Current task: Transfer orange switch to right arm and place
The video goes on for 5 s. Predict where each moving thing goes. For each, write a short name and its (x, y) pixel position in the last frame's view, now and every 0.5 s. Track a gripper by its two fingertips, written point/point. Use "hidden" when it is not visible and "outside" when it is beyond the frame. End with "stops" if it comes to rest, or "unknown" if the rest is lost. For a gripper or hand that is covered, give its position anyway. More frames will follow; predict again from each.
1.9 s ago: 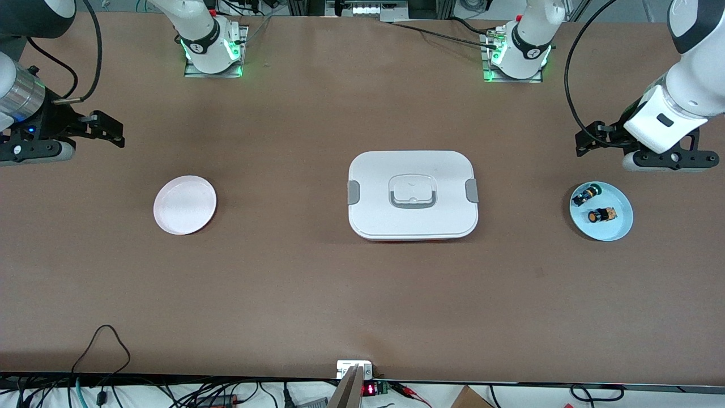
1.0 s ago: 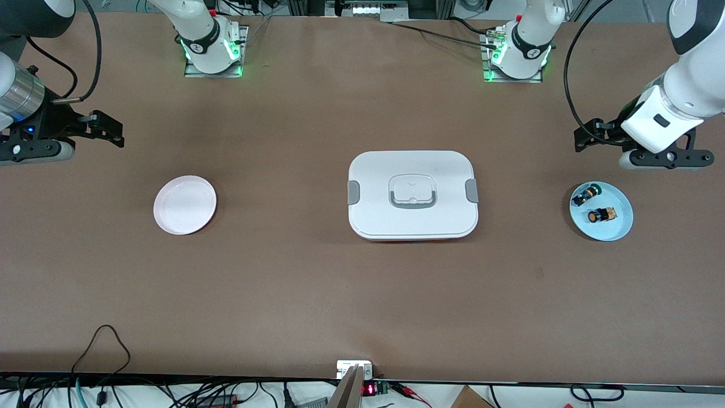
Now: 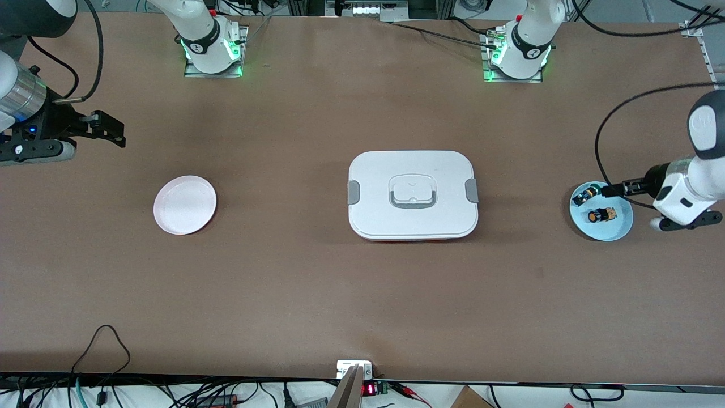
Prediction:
orange and black switch: (602, 214) (602, 214) (602, 214) (602, 214) (602, 214) (612, 213) (597, 216) (551, 211) (489, 197) (435, 186) (383, 176)
robot's left gripper: (604, 193)/(638, 187) (607, 214)/(637, 211) (597, 217)/(624, 214) (593, 220)/(620, 217) (594, 220)/(615, 218) (603, 219)/(625, 218) (598, 221)/(620, 225) (547, 215)/(560, 232) (491, 185)/(489, 213) (432, 167)/(427, 198) (371, 158)/(368, 191)
robot's right gripper: (77, 147)/(122, 144) (77, 147)/(122, 144) (77, 147)/(122, 144) (77, 147)/(122, 144) (77, 147)/(122, 144) (78, 147)/(122, 144) (78, 147)/(123, 144) (81, 147)/(125, 144) (108, 148)/(147, 141) (165, 150)/(189, 141) (204, 151)/(209, 147)

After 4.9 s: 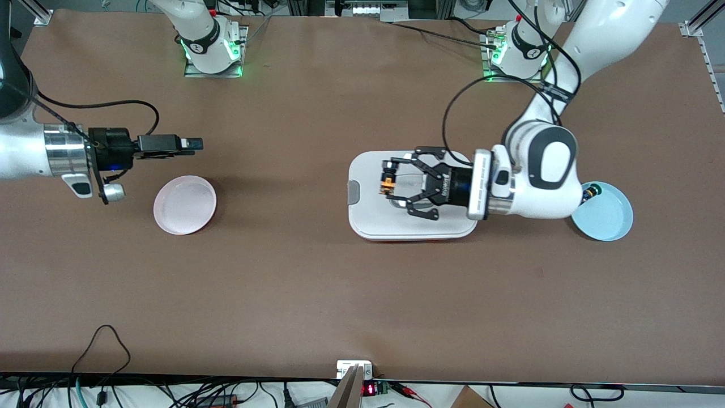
orange and black switch: (389, 177) (364, 172) (343, 168) (343, 168) (343, 168) (343, 168) (343, 168) (344, 168) (346, 170) (345, 171) (330, 173)
robot's left gripper: (388, 162)/(384, 195) (343, 151)/(342, 184) (343, 152)/(343, 185) (343, 152)/(343, 185) (343, 153)/(343, 185) (343, 153)/(343, 185) (344, 153)/(343, 185) (344, 153)/(344, 186) (345, 154)/(345, 187) (351, 144)/(349, 188) (414, 120)/(409, 164)
robot's right gripper: (196, 150)/(204, 145) (227, 151)/(223, 152) (260, 158)/(253, 161) (293, 164)/(286, 165) (331, 160)/(326, 163) (344, 155)/(340, 158) (349, 156)/(345, 158) (354, 158)/(352, 159) (355, 159)/(354, 159) (355, 160)/(354, 161) (339, 166)/(339, 166)

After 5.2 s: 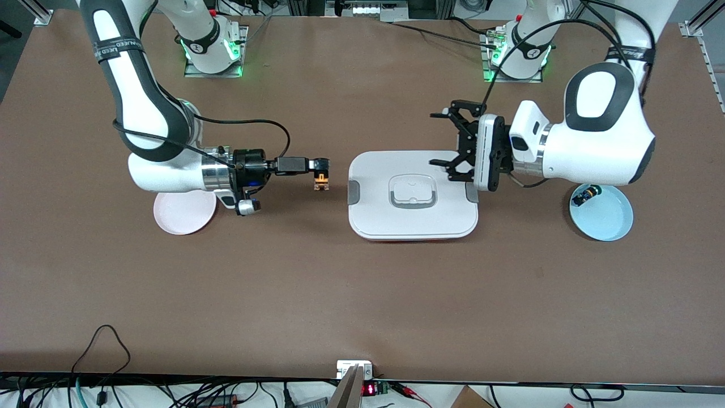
orange and black switch: (321, 175) (290, 167) (240, 173) (201, 189) (180, 203) (183, 207) (189, 202) stops
robot's left gripper: (431, 117)/(429, 160) (497, 140)/(510, 175) (547, 153)/(580, 176) (589, 174)/(633, 177) (586, 163)/(632, 163) stops
robot's right gripper: (327, 166)/(329, 164) (290, 160)/(296, 155) (231, 172)/(239, 162) (187, 194)/(193, 181) (167, 212)/(170, 199) (175, 214)/(178, 202) (180, 210)/(183, 197) (168, 223)/(183, 196) (172, 206)/(198, 187) (161, 170)/(196, 162) (83, 181)/(127, 179)

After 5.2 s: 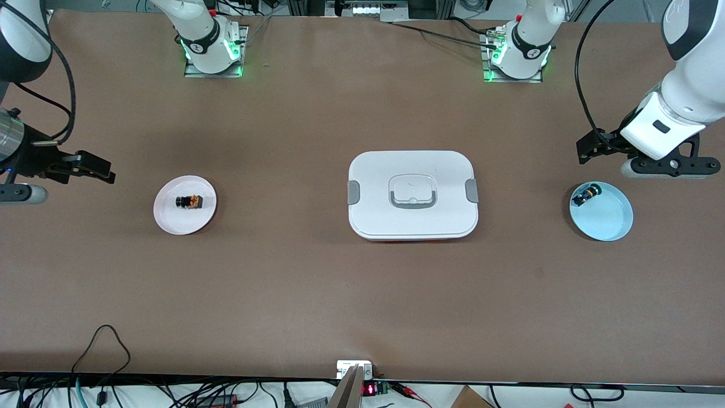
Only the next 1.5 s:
robot's right gripper: (70, 179)/(112, 179) (71, 165)/(114, 165) (67, 155)/(112, 154) (71, 154)/(115, 153)

